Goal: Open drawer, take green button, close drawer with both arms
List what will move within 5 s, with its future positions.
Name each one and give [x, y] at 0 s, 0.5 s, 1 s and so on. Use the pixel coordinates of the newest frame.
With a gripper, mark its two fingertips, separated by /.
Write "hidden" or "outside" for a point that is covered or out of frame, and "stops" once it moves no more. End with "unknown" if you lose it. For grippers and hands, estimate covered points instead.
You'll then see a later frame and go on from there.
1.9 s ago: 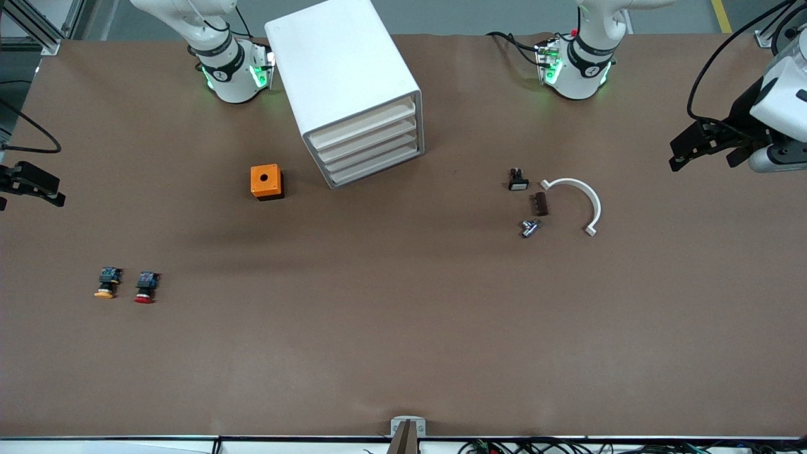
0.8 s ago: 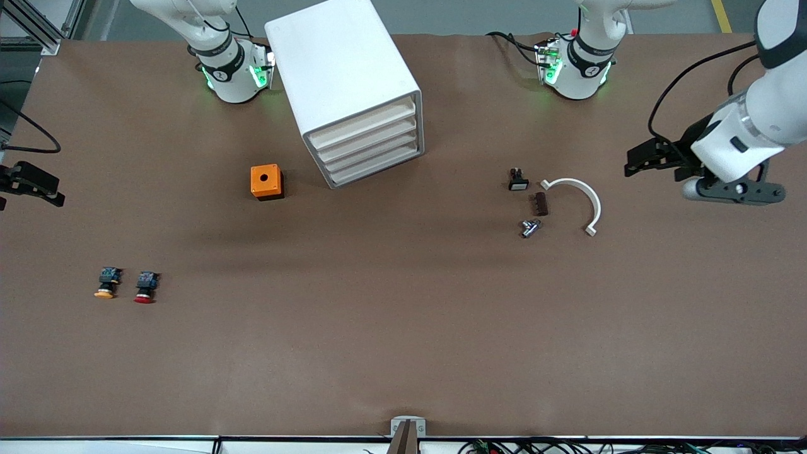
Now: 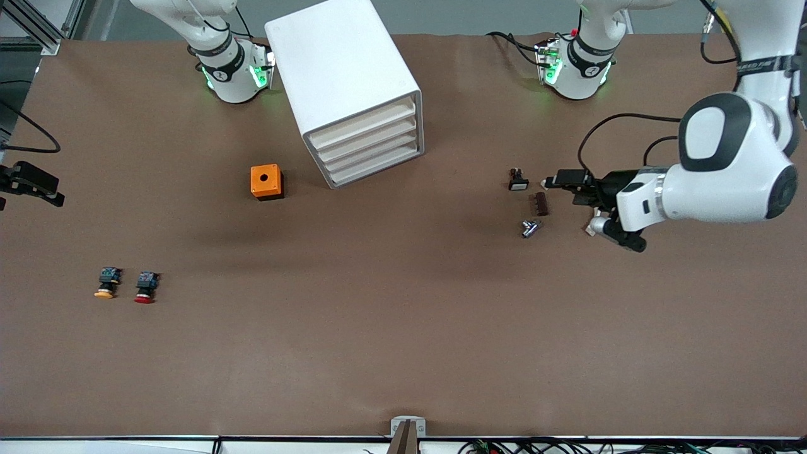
white drawer: [356, 116] [356, 116] [356, 116] [356, 116] [356, 116] [356, 116] [356, 116] [356, 116] [356, 118] [362, 133] [370, 157]
green push button: hidden hidden hidden hidden hidden hidden hidden hidden hidden [368, 151] [374, 170]
robot's left gripper: [545, 184]/[571, 199] [498, 183]/[514, 200] [448, 179]/[457, 194] [407, 165]/[412, 180] [383, 149]/[387, 166] [375, 149]/[379, 162] [367, 148]/[371, 159] [364, 149]/[366, 156] [363, 152]/[364, 154] [368, 169]/[369, 172] [378, 198]/[379, 201]
robot's right gripper: [5, 205]/[60, 202] [5, 205]/[60, 202] [5, 205]/[60, 202] [5, 205]/[60, 202] [5, 205]/[60, 202] [5, 205]/[60, 202] [5, 206]/[60, 202] [12, 209]/[66, 205] [15, 210]/[69, 205] [93, 201]/[141, 205] [192, 181]/[233, 199]

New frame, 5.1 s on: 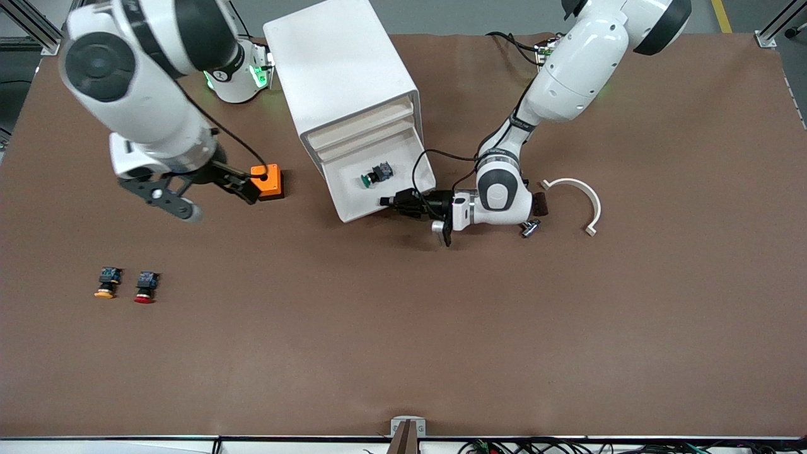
white drawer: [372, 163] [378, 177] stops
green push button: [376, 175] [382, 190] [386, 190] [386, 190] [386, 190] [386, 190] [386, 190] [386, 190] [386, 190] [375, 194] [345, 206]
robot's left gripper: [380, 204]/[381, 206] [385, 220]/[386, 222] [384, 226]/[391, 234] [395, 235]/[406, 242] [420, 249]/[437, 255] [438, 258]/[462, 262] [458, 266]/[486, 269] [485, 268]/[518, 270] [492, 274]/[526, 264] [485, 273]/[516, 257] [465, 268]/[496, 252]
robot's right gripper: [213, 178]/[252, 199] [289, 182]/[320, 208] [335, 183]/[361, 210] [346, 183]/[370, 210] [358, 175]/[379, 203] [368, 171]/[389, 198] [374, 175]/[396, 200] [377, 174]/[398, 199] [385, 179]/[396, 192] [387, 183]/[397, 194] [360, 191]/[371, 203]

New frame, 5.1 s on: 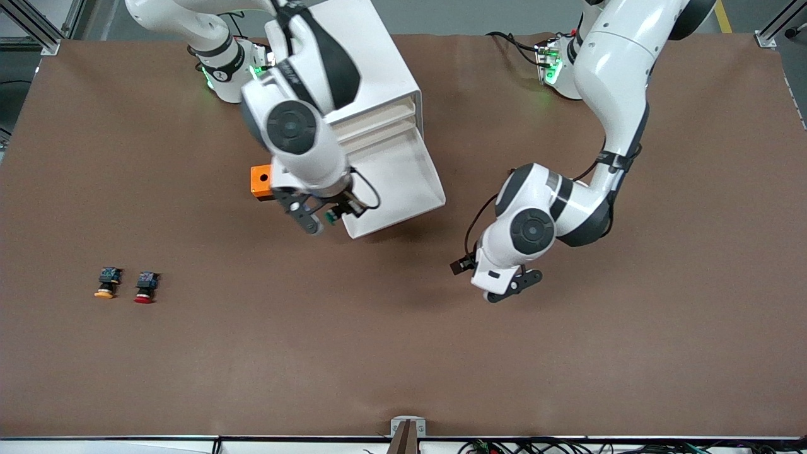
white drawer: [380, 178] [380, 178] [380, 178] [379, 176] [376, 169] [368, 150] [362, 134] [358, 123] [356, 116] stops
green push button: [338, 208] [236, 243] [176, 272] [176, 287] [182, 292] [181, 294] [184, 292] stops
robot's left gripper: [461, 267]/[492, 252] [438, 265]/[469, 254] [415, 252]/[446, 243] [397, 239]/[428, 230] [383, 226]/[414, 217] [366, 204]/[396, 195] [359, 191]/[389, 182] [352, 180]/[382, 173] [347, 177]/[376, 170] [347, 180]/[376, 173] [368, 214]/[397, 204]
robot's right gripper: [344, 195]/[356, 207] [226, 230]/[242, 237] [167, 257]/[184, 260] [168, 276]/[184, 277] [178, 280]/[193, 281] [174, 282]/[189, 282] [177, 281]/[192, 281] [171, 282]/[196, 282] [133, 269]/[172, 268] [72, 216]/[118, 216] [36, 205]/[86, 206]

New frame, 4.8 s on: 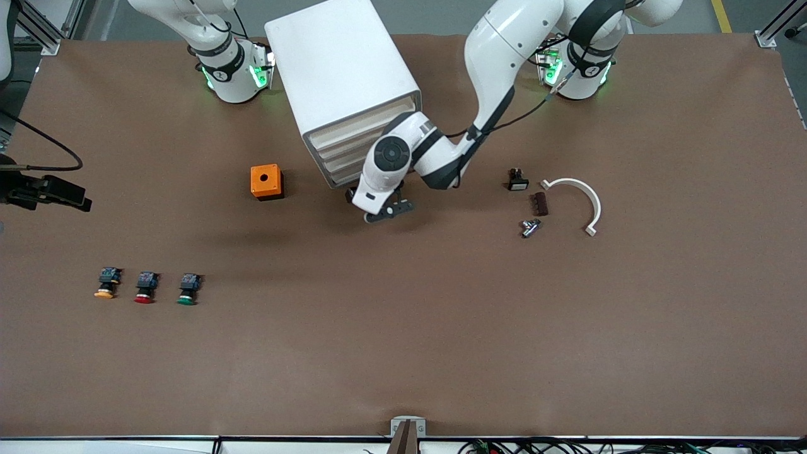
robot's left gripper: [356, 199]/[385, 190] [400, 238]/[431, 229] [472, 263]/[508, 259] [543, 270]/[584, 271] [589, 255]/[635, 258] [643, 205]/[697, 205] [658, 178]/[712, 177] [661, 149]/[715, 147] [669, 147]/[722, 143] [675, 148]/[728, 146] [675, 148]/[729, 147]

